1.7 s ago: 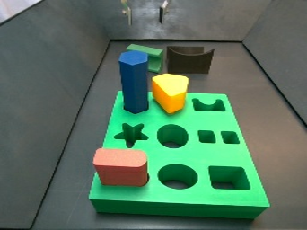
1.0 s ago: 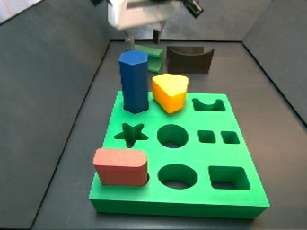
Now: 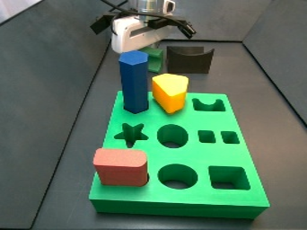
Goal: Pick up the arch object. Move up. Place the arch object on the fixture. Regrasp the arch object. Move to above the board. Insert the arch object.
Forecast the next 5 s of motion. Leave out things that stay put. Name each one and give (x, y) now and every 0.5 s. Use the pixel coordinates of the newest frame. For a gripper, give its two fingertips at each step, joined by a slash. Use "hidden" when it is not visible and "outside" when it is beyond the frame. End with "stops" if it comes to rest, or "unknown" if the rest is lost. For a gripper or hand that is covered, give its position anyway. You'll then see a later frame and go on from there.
green arch block: (145, 58) (144, 59) (143, 60) (143, 58) (144, 50) (145, 30) (144, 14) (148, 4) (167, 17) (182, 25) (193, 13)
gripper: (152, 62)/(134, 71) (151, 63)/(134, 72) (147, 65)/(139, 69) (145, 65)/(138, 69) (146, 56)/(138, 60) (146, 38)/(138, 42) (146, 16)/(137, 19) (150, 13)/(139, 15) (168, 27)/(155, 28) (188, 36)/(173, 36) (202, 27)/(186, 27)

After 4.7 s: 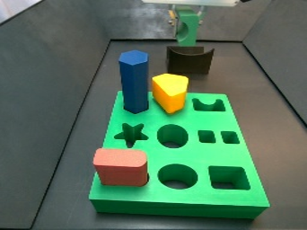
green arch block: (187, 26) (198, 4) (194, 12) (191, 21) (189, 32) (190, 42) stops
gripper: (193, 37)/(178, 37) (202, 17)/(187, 17) (199, 3)/(185, 3) (196, 24)/(183, 24) (195, 48)/(182, 48) (195, 56)/(183, 56) (205, 50)/(177, 50) (209, 29)/(180, 28) (215, 12)/(183, 10) (220, 3)/outside (218, 2)/outside

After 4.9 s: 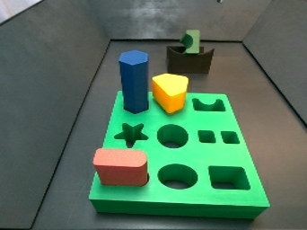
green arch block: (190, 42) (190, 42) (190, 42) (190, 42) (190, 42) (190, 42) (190, 42) (190, 37) (191, 21) (191, 7) hidden
gripper: (219, 3)/outside (217, 1)/outside outside outside (209, 9)/(177, 8) (204, 33)/(175, 33) (203, 51)/(175, 51) (197, 45)/(185, 44) (200, 24)/(187, 22) outside outside

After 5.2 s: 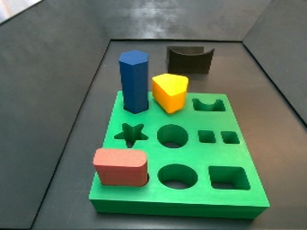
green arch block: hidden hidden hidden hidden hidden (189, 2) (208, 6) (217, 10) (222, 19) (222, 36) (220, 54)
gripper: outside outside outside outside outside outside outside outside (230, 10)/(222, 4) (230, 40)/(228, 32) (228, 58)/(227, 49)

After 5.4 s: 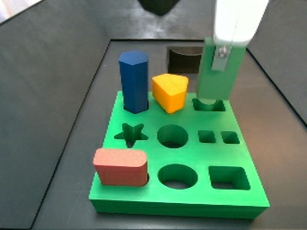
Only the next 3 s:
green arch block: (219, 68) (217, 76) (214, 83) (214, 81) (215, 82) (211, 88) (209, 92)
gripper: (219, 73)/(219, 63) (215, 86)/(215, 76) (214, 86)/(213, 76) (216, 85)/(214, 74) (220, 87)/(217, 76) (216, 90)/(213, 79) (210, 105)/(207, 94)

